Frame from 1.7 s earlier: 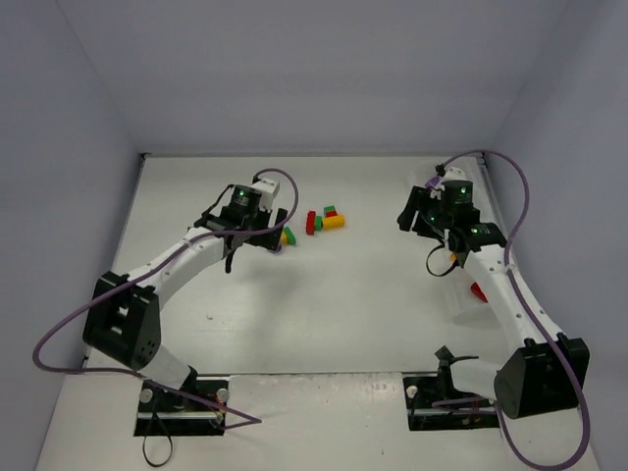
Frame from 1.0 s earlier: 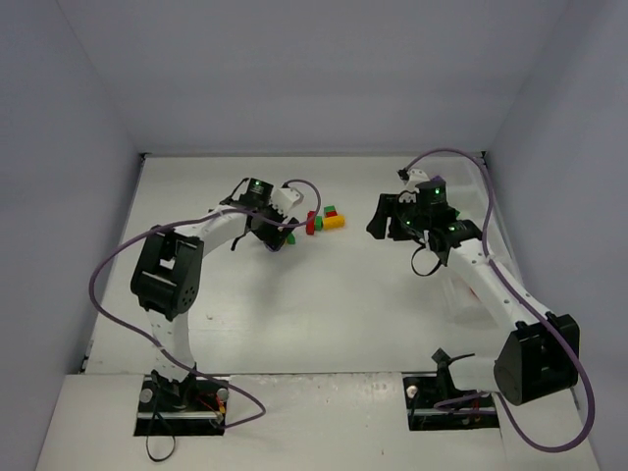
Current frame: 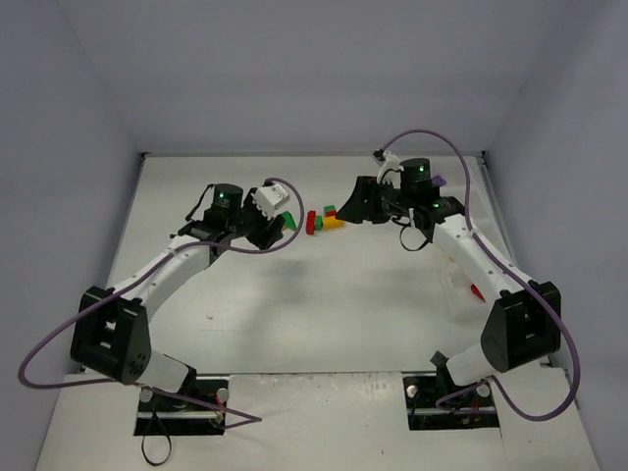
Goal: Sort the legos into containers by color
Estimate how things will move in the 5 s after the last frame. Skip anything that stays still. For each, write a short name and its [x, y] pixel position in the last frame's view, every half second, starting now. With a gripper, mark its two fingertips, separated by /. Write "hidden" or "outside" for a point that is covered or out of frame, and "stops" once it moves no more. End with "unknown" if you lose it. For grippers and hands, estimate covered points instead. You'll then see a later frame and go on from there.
long green lego brick: [289, 221] [294, 224] [296, 225] [298, 227] [330, 218] [396, 206] [457, 207] stops
small yellow lego brick: [283, 227] [286, 227] [288, 227] [290, 229] [292, 235] [291, 237] stops
robot's left gripper: [272, 221]/[283, 234] [279, 223]/[290, 238] [281, 223]/[292, 238] [282, 224]/[292, 239] [283, 232]/[294, 246] [280, 233]/[292, 247] [274, 236]/[286, 250] [274, 236]/[286, 250] [274, 237]/[287, 250] [275, 237]/[287, 251] [279, 236]/[291, 251]
robot's right gripper: [336, 218]/[349, 217] [303, 223]/[313, 222] [293, 227]/[301, 226] [293, 229]/[297, 228] [320, 222]/[325, 222] [412, 198]/[419, 201] [456, 202]/[463, 206] [453, 198]/[460, 203] [452, 200]/[459, 204] [441, 194]/[457, 203] [363, 186]/[378, 188]

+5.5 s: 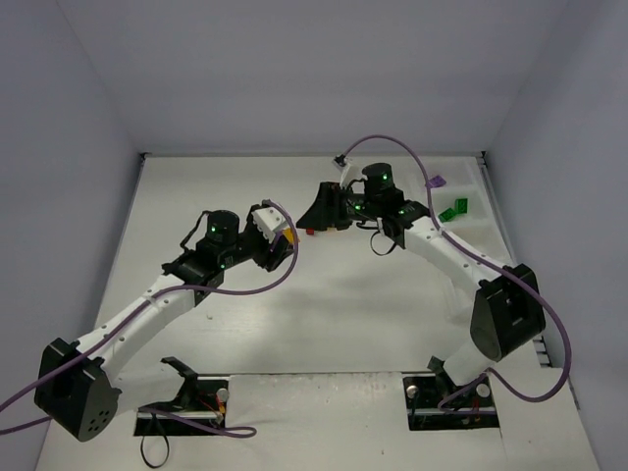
small yellow lego brick: [289, 236] [293, 236] [299, 235] [368, 213] [430, 215] [459, 241] [459, 244] [446, 247] [444, 249] hidden hidden
robot's left gripper: [281, 233]/[293, 247] [283, 231]/[295, 246] [285, 229]/[297, 244] [282, 235]/[295, 247] [274, 234]/[288, 246] [269, 233]/[284, 244] [268, 233]/[283, 245] [269, 235]/[284, 247] [276, 234]/[289, 248] [286, 231]/[298, 247] [287, 228]/[299, 244]
robot's right gripper: [298, 226]/[310, 224] [287, 231]/[298, 229] [288, 233]/[292, 232] [348, 201]/[354, 201] [454, 214]/[461, 218] [463, 231]/[470, 236] [461, 236]/[468, 242] [456, 234]/[470, 246] [408, 200]/[430, 212] [307, 221]/[323, 220] [281, 236]/[295, 234]

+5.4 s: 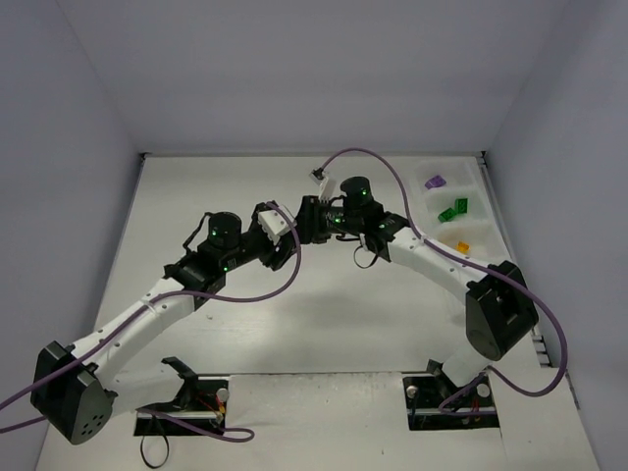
rounded purple lego with blue print: hidden [346, 199] hidden hidden hidden hidden hidden [429, 181] stops
robot's left gripper: [287, 227]/[299, 243] [276, 221]/[296, 239] [243, 239]/[273, 245] [225, 252]/[255, 251] [225, 252]/[255, 251] [225, 253]/[255, 252] [225, 253]/[255, 250] [225, 253]/[255, 249] [231, 256]/[260, 254] stops
robot's right gripper: [280, 240]/[284, 240] [303, 221]/[309, 221] [371, 174]/[378, 175] [410, 156]/[417, 158] [420, 157]/[427, 159] [430, 156]/[437, 159] [433, 163]/[440, 166] [429, 158]/[444, 163] [349, 184]/[364, 184] [322, 214]/[334, 211] [318, 216]/[324, 213]

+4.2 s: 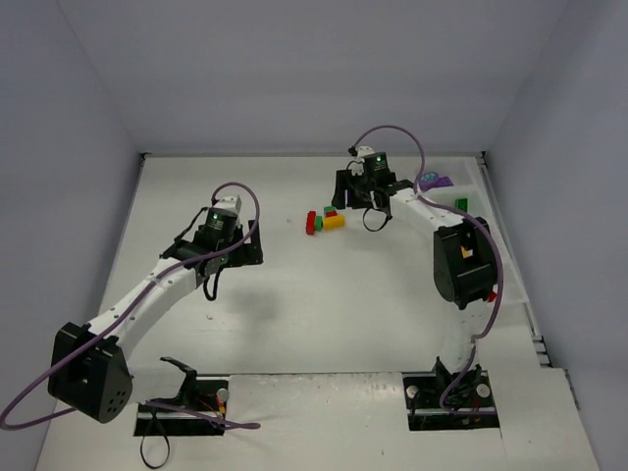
long yellow lego piece: [334, 222] [334, 222] [334, 222] [334, 224] [343, 241] [324, 278] [321, 283] [321, 283] [322, 283] [322, 280] [325, 274]
small green lego brick: [329, 209] hidden hidden hidden hidden hidden [307, 277] [307, 281] hidden hidden hidden
robot's left gripper: [232, 256]/[261, 254] [230, 257]/[259, 255] [228, 262]/[257, 260] [227, 262]/[256, 260] [227, 262]/[256, 260] [227, 261]/[256, 260] [232, 255]/[260, 259] [241, 251]/[267, 262] [242, 252]/[267, 265] [242, 254]/[267, 267] [247, 250]/[269, 256]
robot's right gripper: [332, 203]/[347, 202] [319, 221]/[327, 217] [320, 210]/[330, 206] [324, 216]/[335, 213] [329, 231]/[336, 228] [304, 280]/[312, 271] [302, 280]/[320, 258] [315, 289]/[331, 266] [317, 295]/[330, 273] [315, 289]/[324, 273] [315, 276]/[325, 260]

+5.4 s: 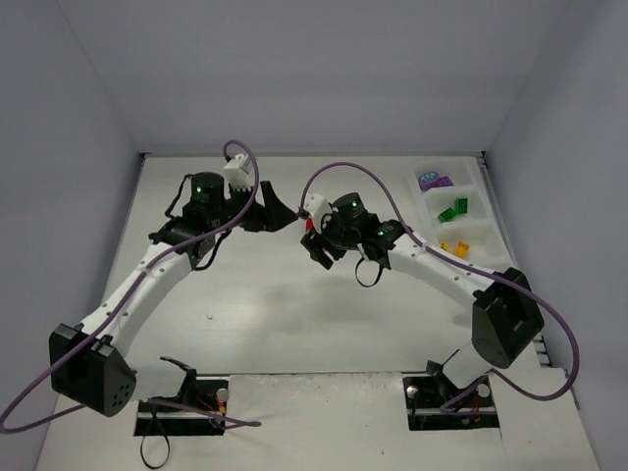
long yellow lego piece: hidden hidden hidden hidden hidden hidden hidden [454, 244] [462, 247] hidden [476, 254]
small red lego brick: hidden hidden hidden hidden hidden [295, 226] [282, 236] [276, 242] [276, 243] [281, 229] [288, 225]
small green lego brick: hidden [305, 229] [302, 229] hidden hidden [289, 227] hidden hidden hidden hidden [283, 226]
robot's left gripper: [278, 215]/[296, 216] [295, 221]/[309, 221] [300, 222]/[312, 222] [308, 230]/[314, 229] [308, 231]/[312, 231] [293, 223]/[297, 223] [277, 233]/[282, 233] [272, 238]/[278, 238] [272, 239]/[277, 240] [277, 225]/[283, 225] [286, 222]/[291, 221]
robot's right gripper: [311, 257]/[322, 240] [310, 246]/[322, 228] [307, 246]/[318, 227] [304, 247]/[315, 227] [305, 250]/[316, 230] [326, 259]/[339, 242] [403, 219]/[424, 218] [449, 226]/[468, 233] [436, 223]/[467, 234] [357, 213]/[387, 202] [301, 230]/[321, 204]

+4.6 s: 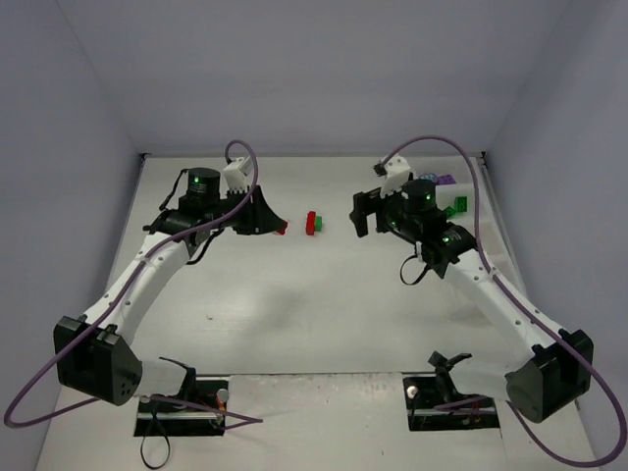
small green lego brick: hidden [283, 226] [285, 223] [285, 225] [285, 225] [285, 225] [285, 225] [286, 226] [286, 226] [282, 227] [275, 236]
robot's left gripper: [278, 224]/[283, 224] [286, 222]/[291, 221] [291, 221]/[295, 220] [291, 221]/[295, 221] [290, 222]/[295, 222] [288, 220]/[294, 220] [286, 219]/[292, 219] [287, 219]/[292, 219] [290, 221]/[294, 221] [280, 227]/[285, 227] [274, 232]/[280, 233]
robot's right gripper: [351, 215]/[380, 202] [299, 231]/[318, 205] [286, 236]/[300, 211] [285, 232]/[293, 217] [284, 230]/[288, 221] [284, 229]/[288, 220] [285, 230]/[289, 221] [286, 230]/[290, 221] [301, 245]/[306, 238] [355, 236]/[363, 233] [428, 231]/[437, 233]

